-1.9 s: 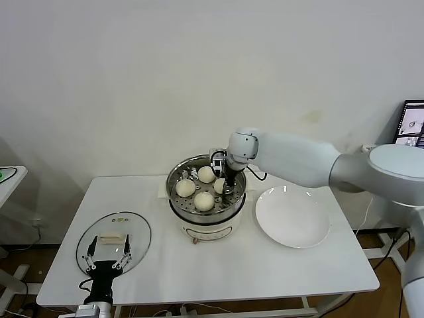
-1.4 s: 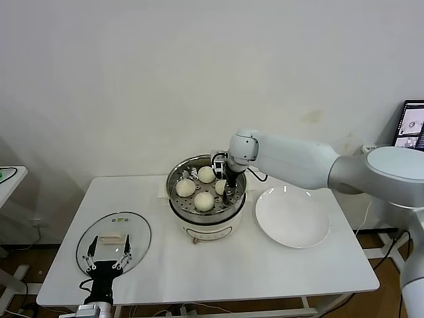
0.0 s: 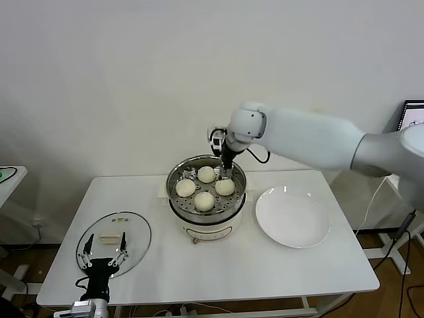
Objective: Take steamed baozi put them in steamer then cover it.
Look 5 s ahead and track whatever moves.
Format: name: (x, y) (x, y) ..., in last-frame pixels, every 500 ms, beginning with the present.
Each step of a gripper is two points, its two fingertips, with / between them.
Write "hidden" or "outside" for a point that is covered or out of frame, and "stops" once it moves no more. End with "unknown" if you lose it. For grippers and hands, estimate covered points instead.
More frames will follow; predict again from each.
glass lid with cream handle: (114, 244) (114, 244) (114, 244) (114, 244) (114, 244) (114, 244) (114, 244) (114, 244) (115, 244) (112, 232) (114, 205)
left gripper: (93, 233)/(124, 232) (88, 235)/(119, 233) (82, 239)/(114, 237) (78, 240)/(108, 243) (85, 234)/(107, 243) (96, 226)/(110, 240) (100, 219)/(111, 235) (103, 216)/(112, 228) (108, 223)/(112, 227) (105, 212)/(107, 216) (107, 184)/(109, 188)
right gripper: (224, 180)/(223, 163) (224, 152)/(232, 128) (248, 141)/(270, 124) (302, 181)/(330, 174) (330, 216)/(361, 214) (333, 228)/(365, 227) (332, 228)/(364, 228) (332, 227)/(364, 226) (333, 225)/(365, 225) (332, 224)/(364, 224) (328, 226)/(361, 226)

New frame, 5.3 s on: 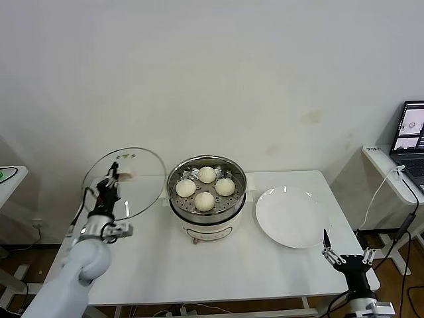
glass lid with cream handle: (124, 184) (166, 170) (185, 178) (195, 180) (205, 182) stops
left gripper: (115, 162)/(117, 166) (162, 146)/(163, 150) (181, 154)/(182, 158) (192, 156)/(192, 160) (203, 159)/(203, 163) (204, 158)/(205, 165) (204, 157)/(205, 167) (203, 156)/(204, 170) (200, 155)/(201, 174) (182, 160)/(193, 180) (132, 191)/(160, 201)
right gripper: (325, 229)/(357, 229) (319, 229)/(352, 230) (311, 229)/(344, 228) (309, 229)/(342, 228) (307, 230)/(340, 229) (305, 230)/(338, 229) (304, 231)/(336, 229) (302, 231)/(334, 229) (301, 231)/(333, 229) (305, 234)/(336, 231) (298, 238)/(328, 234)

